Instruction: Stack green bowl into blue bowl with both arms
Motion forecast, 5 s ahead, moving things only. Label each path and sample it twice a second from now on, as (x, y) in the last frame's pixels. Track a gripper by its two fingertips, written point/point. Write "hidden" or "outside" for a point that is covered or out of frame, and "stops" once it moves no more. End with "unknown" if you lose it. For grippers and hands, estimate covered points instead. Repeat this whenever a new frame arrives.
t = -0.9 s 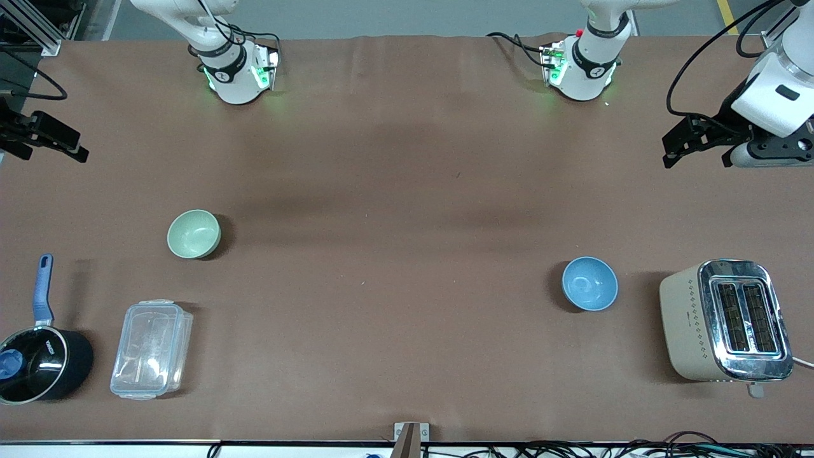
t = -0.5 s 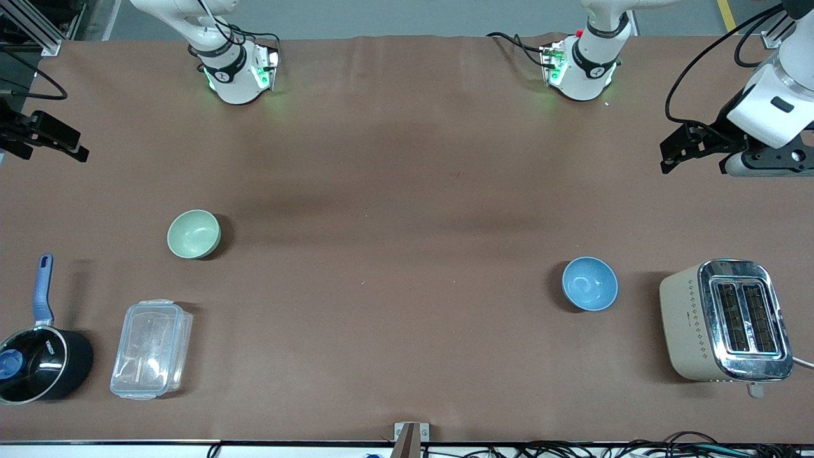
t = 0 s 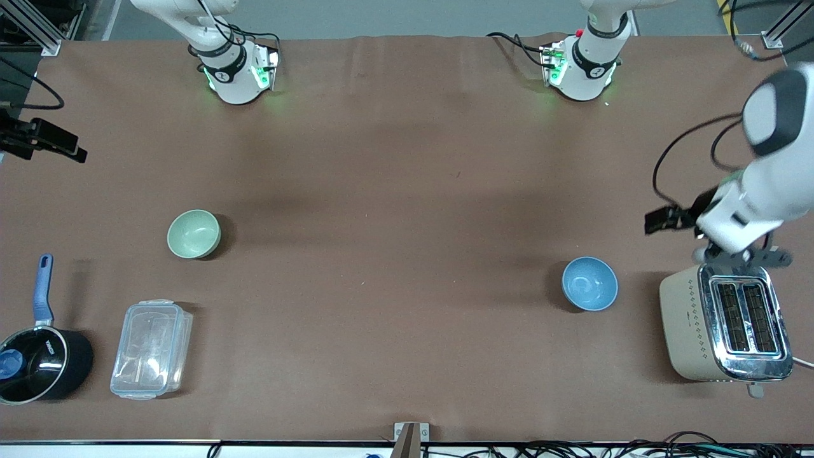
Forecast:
green bowl: (193, 234) (193, 234) (193, 234) (195, 234) (199, 226) (199, 213) (267, 213) (342, 223) (370, 230) (383, 234) (387, 236)
blue bowl: (590, 284) (590, 284) (590, 284) (547, 287) (468, 271) (399, 247) (389, 240) stops
robot's left gripper: (646, 232)/(692, 234) (606, 276)/(643, 278) (604, 283)/(625, 283) (597, 285)/(598, 285) (474, 265)/(476, 265) (419, 238)/(421, 237) (406, 233)/(411, 231) (457, 272)/(491, 262) (578, 244)/(630, 236) (638, 203)/(693, 203) (634, 189)/(690, 190)
robot's right gripper: (34, 156)/(83, 158) (88, 206)/(128, 206) (146, 229)/(181, 226) (172, 229)/(198, 226) (183, 228)/(188, 228) (173, 217)/(175, 217) (244, 210)/(246, 210) (323, 217)/(325, 217) (360, 226)/(362, 226) (364, 227)/(366, 228) (367, 225)/(369, 226)

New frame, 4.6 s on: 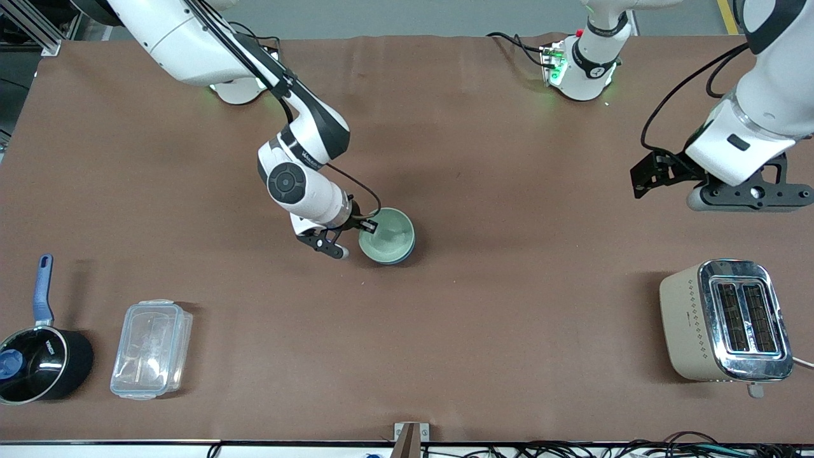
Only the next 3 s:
robot's left gripper: (636, 195)/(692, 196) (634, 189)/(689, 190) (633, 190)/(688, 191) (634, 190)/(689, 191) (642, 187)/(698, 188) (645, 179)/(702, 181) (661, 180)/(717, 184)
robot's right gripper: (366, 226)/(367, 226) (367, 227)/(369, 227) (367, 230)/(368, 230) (362, 228)/(373, 233) (328, 222)/(360, 234) (191, 199)/(231, 217) (46, 142)/(99, 153)

